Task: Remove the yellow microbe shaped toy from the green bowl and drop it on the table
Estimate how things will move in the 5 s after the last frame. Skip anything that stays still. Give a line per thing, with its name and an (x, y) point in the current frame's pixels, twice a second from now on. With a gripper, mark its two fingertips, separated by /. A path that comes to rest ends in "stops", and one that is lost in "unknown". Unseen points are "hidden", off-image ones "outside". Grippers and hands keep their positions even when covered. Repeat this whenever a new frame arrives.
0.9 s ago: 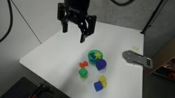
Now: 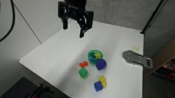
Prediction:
gripper: (81, 38)/(66, 31) (84, 29)/(72, 23) (88, 30)/(78, 25) (92, 35)/(84, 30) (95, 44)/(88, 39) (98, 51)/(91, 46) (97, 51)/(91, 46) (98, 52)/(92, 47) (99, 55)/(93, 51) (100, 56)/(95, 52) (99, 55)/(97, 54)

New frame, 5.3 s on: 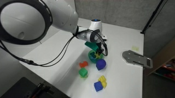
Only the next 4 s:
yellow microbe toy: (98, 56) (97, 52) (96, 46) (86, 41) (83, 51) (86, 56) stops
gripper: (99, 55)/(97, 54) (99, 53)/(97, 51) (97, 45)/(95, 44) (87, 40)/(85, 38) (78, 43)/(76, 42) (79, 47)/(75, 46) (85, 47)/(78, 44) (86, 47)/(78, 44) (85, 41)/(75, 37)

